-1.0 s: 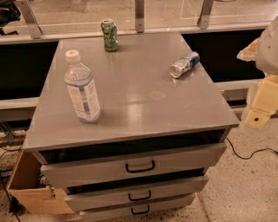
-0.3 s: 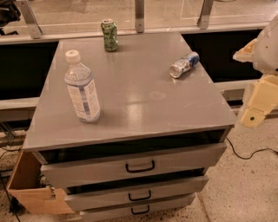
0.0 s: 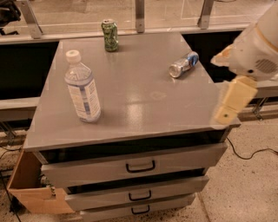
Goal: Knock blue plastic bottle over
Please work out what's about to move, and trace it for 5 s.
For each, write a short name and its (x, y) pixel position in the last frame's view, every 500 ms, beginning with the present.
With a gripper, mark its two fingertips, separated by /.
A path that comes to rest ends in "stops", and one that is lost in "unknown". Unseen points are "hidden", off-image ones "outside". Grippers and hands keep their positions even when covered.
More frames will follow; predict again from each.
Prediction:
clear plastic bottle with blue label: (83, 89) (83, 89) (83, 89) (83, 89) (80, 88) (80, 85) (86, 77) (103, 65) (116, 60) (116, 67) (112, 73)
robot gripper with yellow fingers: (215, 125)/(212, 62) (162, 123)/(159, 68) (123, 122)/(122, 70) (94, 123)/(96, 68) (74, 114)/(81, 73) (65, 100)/(75, 76) (73, 88)/(83, 69) (91, 77)/(99, 59) (106, 75)/(112, 55) (106, 82)/(112, 63) (102, 87)/(108, 68)

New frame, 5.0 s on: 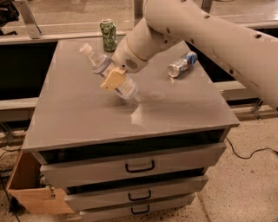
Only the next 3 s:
clear plastic bottle with blue label: (112, 73) (110, 76) (103, 86) (103, 88) stops
robot gripper with yellow fingers: (102, 87)/(108, 68) (100, 89)/(106, 70) (93, 96)/(98, 78) (90, 104)/(96, 75) (102, 102)/(111, 67) (123, 94)/(133, 57) (143, 86)/(156, 46)

